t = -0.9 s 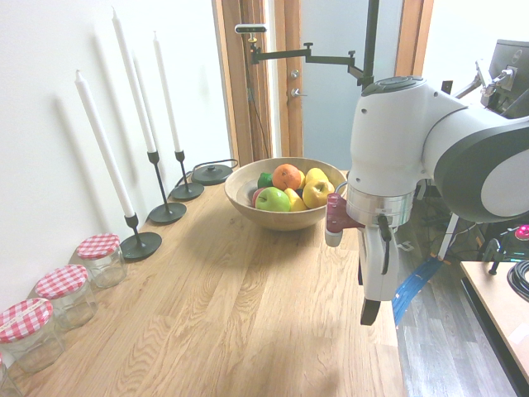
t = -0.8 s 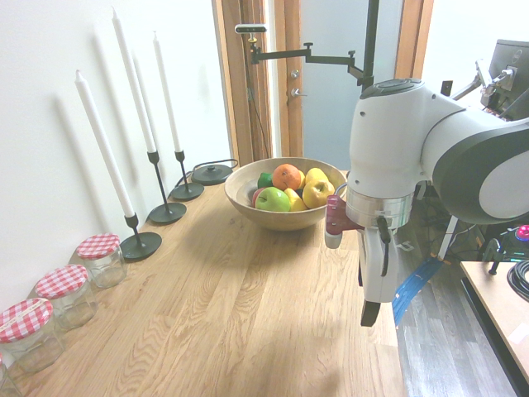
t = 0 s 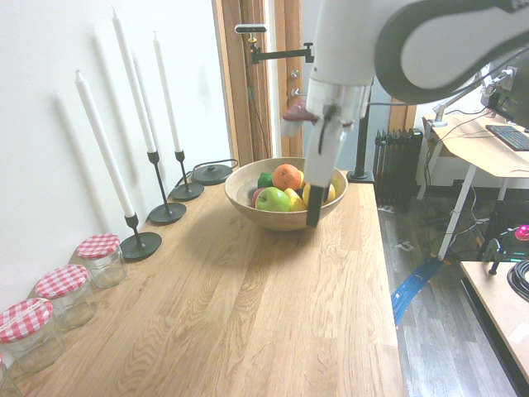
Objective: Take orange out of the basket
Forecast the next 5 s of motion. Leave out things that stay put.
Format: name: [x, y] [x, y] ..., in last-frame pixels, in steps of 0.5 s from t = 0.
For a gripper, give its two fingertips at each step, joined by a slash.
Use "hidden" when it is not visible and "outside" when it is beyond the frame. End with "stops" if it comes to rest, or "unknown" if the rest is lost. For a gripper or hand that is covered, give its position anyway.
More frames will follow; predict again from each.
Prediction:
orange: [286, 178] [286, 178] [286, 178] [286, 178] [287, 178] [287, 178] [286, 177] [269, 145] [225, 164] [235, 234] [243, 248]
gripper: [321, 197]/[312, 220] [298, 157]/[283, 171] [292, 144]/[276, 153] [289, 157]/[273, 166] [288, 173]/[273, 183] [288, 174]/[272, 183] [285, 174]/[274, 181] [265, 138]/[253, 144] [223, 155]/[209, 167] [230, 219]/[218, 240] [248, 244]/[238, 265]

